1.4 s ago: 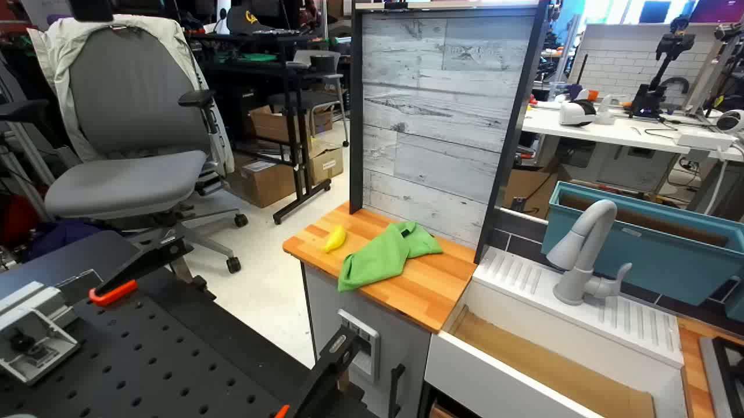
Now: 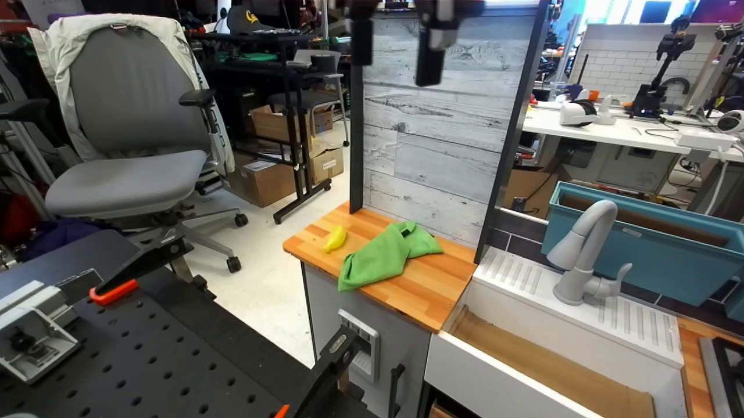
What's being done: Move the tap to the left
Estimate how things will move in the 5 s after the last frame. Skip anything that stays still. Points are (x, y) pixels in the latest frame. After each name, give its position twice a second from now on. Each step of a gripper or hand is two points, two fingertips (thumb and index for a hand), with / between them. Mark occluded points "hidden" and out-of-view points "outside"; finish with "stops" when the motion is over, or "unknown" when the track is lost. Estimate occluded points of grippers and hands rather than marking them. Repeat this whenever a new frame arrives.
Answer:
human hand on the right: outside outside outside outside outside outside (604, 59)/(603, 67) (379, 97)/(386, 107) (178, 133)/(191, 145) (130, 157)/(144, 168) (129, 158)/(142, 170)
gripper: (422, 87)/(363, 67) (581, 134)/(510, 103) (659, 218)/(588, 178) (632, 246)/(577, 208) (575, 235)/(548, 213) (570, 233)/(558, 222) (559, 229)/(550, 219) (525, 198)/(520, 188) (517, 194)/(513, 184) (534, 199)/(522, 170) (572, 197)/(554, 162)

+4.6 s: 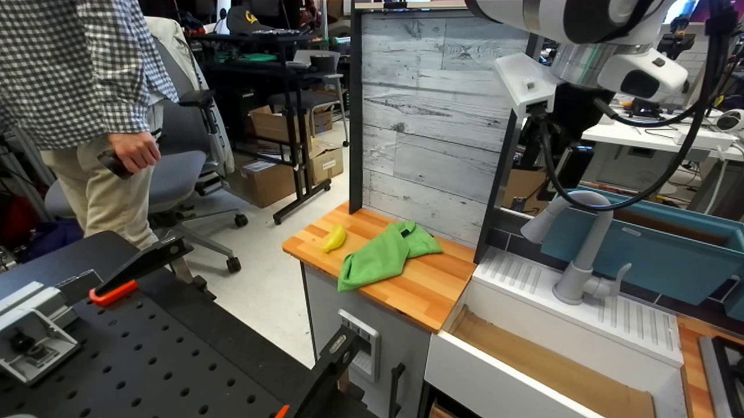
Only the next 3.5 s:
human hand on the right: (121, 161)/(135, 173) (131, 157)/(144, 170) (100, 143)/(112, 161) (66, 128)/(78, 152) (80, 142)/(94, 164) (98, 156)/(113, 176) (123, 129)/(127, 147) (148, 102)/(141, 119)
human hand on the left: outside outside outside (57, 154)/(55, 164) outside outside outside (30, 193)/(26, 204)
gripper: (543, 196)/(528, 164) (577, 202)/(557, 166) (575, 221)/(561, 199) (564, 216)/(560, 209) (561, 215)/(559, 211) (563, 209)/(553, 185) (567, 195)/(552, 160) (559, 214)/(533, 175)

